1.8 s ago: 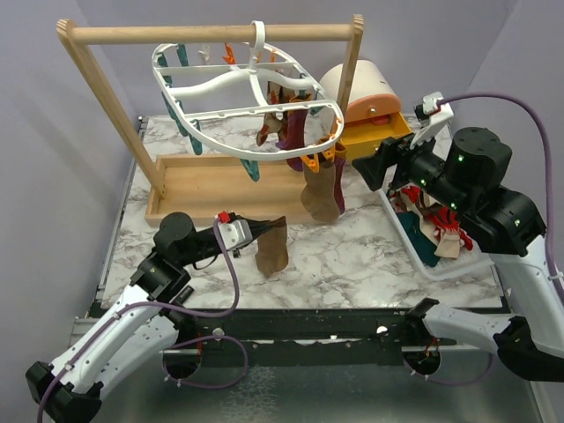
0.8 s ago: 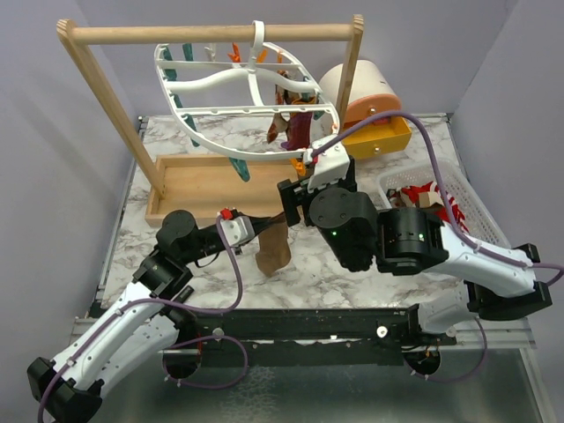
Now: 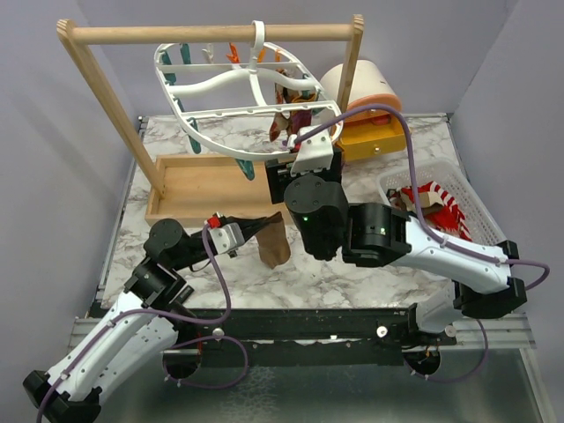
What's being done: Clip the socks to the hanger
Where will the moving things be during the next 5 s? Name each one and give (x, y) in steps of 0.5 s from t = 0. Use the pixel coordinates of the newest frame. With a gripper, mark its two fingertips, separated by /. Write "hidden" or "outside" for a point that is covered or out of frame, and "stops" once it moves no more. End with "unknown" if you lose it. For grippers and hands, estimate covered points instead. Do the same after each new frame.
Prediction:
brown sock: (273, 241) (273, 241) (274, 242) (277, 237) (287, 220) (293, 214) (295, 212) (297, 214) (298, 227) stops
robot's left gripper: (269, 222)/(269, 222) (269, 223)/(269, 223) (270, 222)/(270, 222) (273, 218)/(273, 218) (282, 198)/(282, 198) (289, 187)/(289, 187) (291, 186)/(291, 186) (293, 188)/(293, 188) (297, 205)/(297, 206) (302, 200)/(302, 200) (303, 197)/(303, 197)
robot's right gripper: (280, 164)/(316, 158) (290, 157)/(318, 153) (298, 156)/(311, 155) (304, 156)/(314, 154) (302, 157)/(313, 156) (298, 165)/(307, 163) (296, 167)/(306, 165) (293, 170)/(302, 168) (295, 174)/(304, 169) (293, 181)/(301, 176) (294, 183)/(301, 177)

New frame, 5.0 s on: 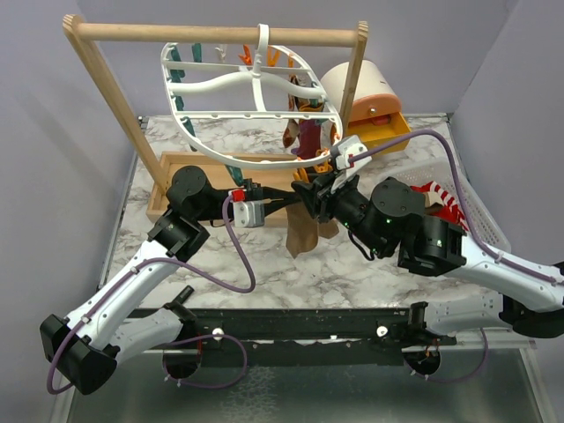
brown sock: (301, 227) (303, 226) (301, 225) (296, 229) (296, 231) (297, 230) (292, 230) (289, 228) (291, 226) (295, 226) (296, 229)
wooden hanger stand: (220, 133) (221, 133) (223, 133) (226, 134) (227, 134) (229, 135) stops
robot's left gripper: (303, 197)/(303, 197) (302, 194)/(302, 194) (300, 198)/(300, 198) (294, 202)/(294, 202) (293, 207)/(293, 207) (294, 207)/(294, 207) (294, 206)/(294, 207) (294, 205)/(294, 206) (293, 201)/(293, 201) (293, 197)/(293, 197) (293, 201)/(293, 202)
robot's right gripper: (294, 183)/(301, 177) (293, 185)/(300, 180) (294, 183)/(301, 177) (293, 189)/(300, 183) (292, 189)/(299, 183) (290, 191)/(297, 185) (288, 195)/(295, 188) (287, 197)/(294, 190) (285, 198)/(291, 191) (288, 198)/(294, 192) (293, 194)/(300, 188)

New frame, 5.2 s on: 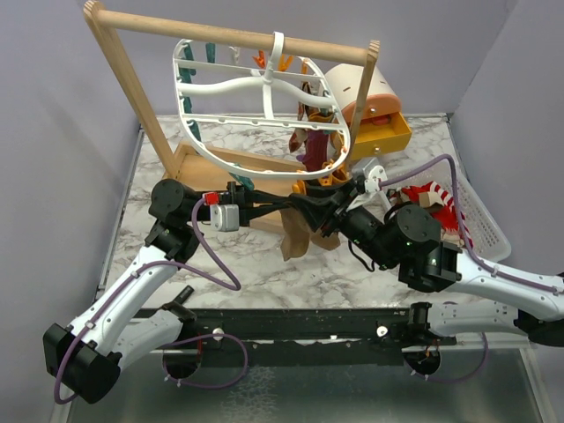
brown sock: (295, 231) (297, 232) (292, 230) (297, 229) (297, 218) (299, 222) (301, 222) (307, 220) (315, 216) (318, 216) (309, 218)
robot's left gripper: (293, 202)/(293, 202) (293, 204)/(293, 205) (294, 203)/(294, 204) (293, 202)/(293, 203) (288, 183)/(291, 225) (255, 200)/(269, 240) (207, 201)/(239, 217) (193, 205)/(227, 211) (196, 207)/(229, 213) stops
robot's right gripper: (291, 194)/(298, 188) (289, 193)/(296, 187) (291, 194)/(298, 188) (288, 200)/(309, 181) (298, 203)/(322, 178) (301, 185)/(326, 159) (234, 164)/(258, 137) (233, 172)/(244, 157) (272, 181)/(280, 171) (313, 186)/(335, 163) (257, 167)/(281, 136)

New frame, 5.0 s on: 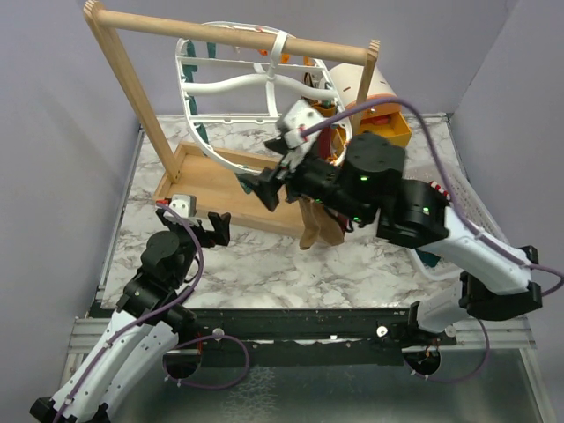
brown sock: (308, 218) (277, 226) (299, 219) (315, 222) (308, 218) (284, 225) (278, 225) (288, 218) (298, 212) (304, 210) (307, 211)
white oval clip hanger: (264, 100) (256, 95) (265, 97) (264, 100) (267, 100) (268, 98) (267, 99) (274, 95) (280, 91) (284, 90) (286, 89)
robot's left gripper: (196, 209)/(229, 213) (196, 210)/(229, 214) (196, 210)/(229, 214) (195, 211)/(228, 214) (195, 211)/(228, 215) (195, 211)/(228, 215) (191, 212)/(225, 214) (185, 211)/(219, 213) (186, 211)/(219, 213) (186, 211)/(220, 213) (180, 207)/(214, 206)
robot's right gripper: (241, 175)/(264, 144) (228, 167)/(238, 153) (266, 175)/(270, 170) (319, 174)/(326, 167) (327, 158)/(358, 142) (347, 119)/(381, 118) (352, 103)/(384, 104) (353, 96)/(369, 96) (355, 91)/(367, 89) (357, 86)/(370, 83) (368, 105)/(394, 100)

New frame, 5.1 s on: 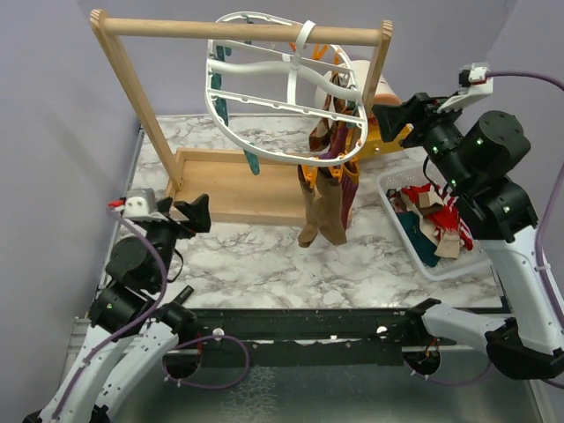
brown sock: (308, 211) (308, 209) (302, 210) (291, 217) (293, 239) (307, 219) (305, 231) (306, 223) (312, 225) (324, 210) (333, 207)
white oval clip hanger: (286, 89) (286, 89) (284, 85) (279, 77) (278, 90) (287, 107) (286, 99) (287, 99) (286, 98) (279, 97) (276, 96)
wooden hanger stand: (241, 129) (241, 129) (242, 129) (246, 132) (254, 134) (256, 132) stops
robot's left gripper: (172, 197)/(207, 195) (173, 141)/(202, 126) (206, 114)/(230, 100) (214, 114)/(217, 112) (207, 126)/(210, 124) (178, 138)/(204, 122) (140, 183)/(172, 173) (147, 210)/(180, 199) (151, 215)/(183, 204) (158, 208)/(191, 198) (164, 199)/(197, 189)
robot's right gripper: (374, 105)/(399, 104) (365, 127)/(380, 137) (357, 137)/(367, 148) (351, 138)/(354, 141) (345, 129)/(355, 140) (349, 123)/(365, 123) (266, 124)/(283, 104) (202, 155)/(224, 131) (214, 145)/(219, 139) (252, 157)/(256, 152) (283, 172)/(287, 167)

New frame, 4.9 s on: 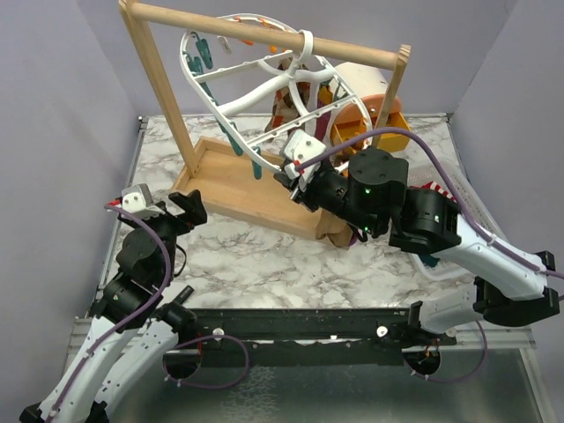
brown sock: (331, 209) (337, 200) (339, 189) (343, 168) (339, 178) (341, 176) (342, 175) (338, 176) stops
white oval clip hanger: (276, 96) (276, 96) (275, 96) (274, 98) (271, 102) (272, 102) (272, 101) (269, 104) stops
robot's left gripper: (164, 200)/(197, 190) (167, 197)/(200, 187) (166, 198)/(200, 187) (167, 199)/(200, 189) (167, 205)/(199, 195) (174, 213)/(206, 203) (174, 215)/(206, 205) (176, 215)/(208, 205) (178, 215)/(209, 207) (181, 216)/(212, 208) (186, 217)/(217, 210)
robot's right gripper: (279, 171)/(282, 165) (299, 172)/(303, 167) (322, 172)/(326, 167) (353, 163)/(365, 153) (359, 152)/(385, 131) (247, 154)/(270, 126) (267, 158)/(279, 144) (305, 159)/(331, 133) (331, 110)/(364, 90) (357, 2)/(397, 10) (464, 47)/(490, 68)

